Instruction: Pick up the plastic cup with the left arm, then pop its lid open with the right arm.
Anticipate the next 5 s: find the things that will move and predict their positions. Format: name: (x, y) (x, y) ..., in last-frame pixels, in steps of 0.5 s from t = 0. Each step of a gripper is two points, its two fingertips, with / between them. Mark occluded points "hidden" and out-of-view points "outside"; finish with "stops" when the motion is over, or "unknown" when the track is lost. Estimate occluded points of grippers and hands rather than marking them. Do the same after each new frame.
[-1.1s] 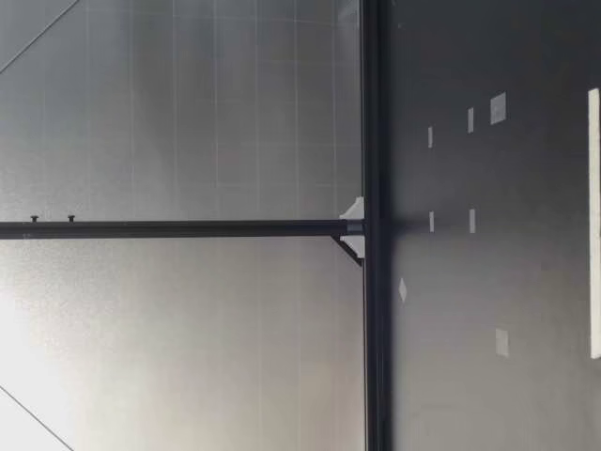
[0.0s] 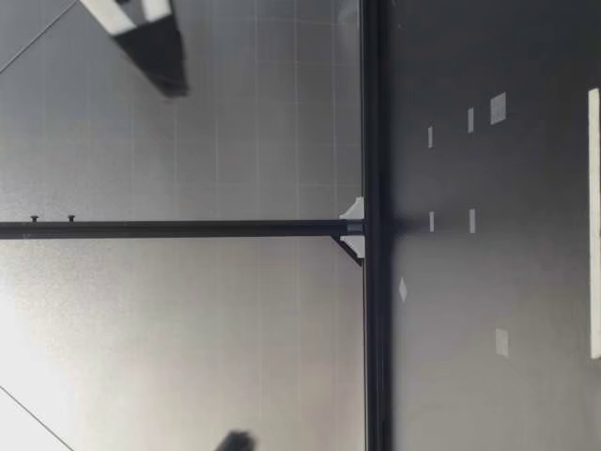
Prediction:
left gripper: (239, 433)/(248, 440) (371, 388)/(393, 408) (510, 353)/(535, 397) (599, 327)/(599, 379) (599, 305)/(599, 358) (599, 283)/(599, 336) (599, 281)/(599, 330) (599, 278)/(599, 320) (599, 275)/(599, 308) (599, 286)/(599, 314) (443, 257)/(451, 268)
right gripper: (177, 94)/(171, 98) (313, 145)/(302, 148) (456, 192)/(436, 193) (562, 209)/(546, 208) (599, 229)/(599, 228) (599, 235)/(599, 234) (599, 231)/(599, 231) (599, 219)/(599, 221) (599, 205)/(599, 210) (599, 198)/(599, 202) (477, 119)/(524, 124)

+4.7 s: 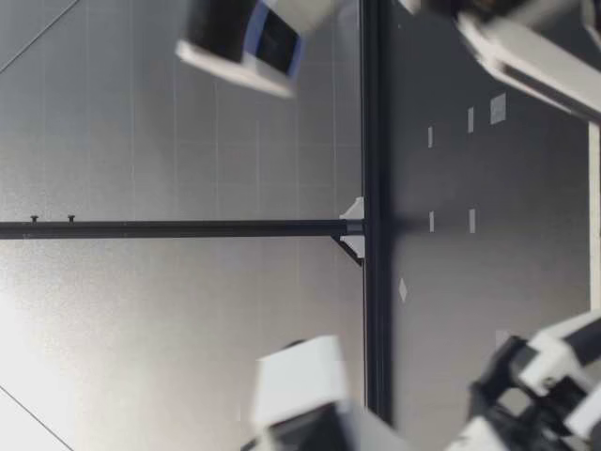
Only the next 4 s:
clear plastic cup with hinged lid: hidden (299, 244) (252, 238) (269, 242) (281, 246) (274, 246) stops
left gripper: (599, 287)/(599, 315) (319, 233)/(332, 231) (277, 224)/(285, 217) (296, 217)/(305, 210) (311, 212)/(320, 204) (305, 212)/(313, 204) stops
right gripper: (599, 155)/(599, 160) (379, 90)/(464, 96) (194, 164)/(300, 183) (86, 128)/(164, 160) (11, 91)/(85, 130) (63, 68)/(99, 98) (114, 78)/(129, 104) (124, 81)/(137, 106) (124, 81)/(137, 106)

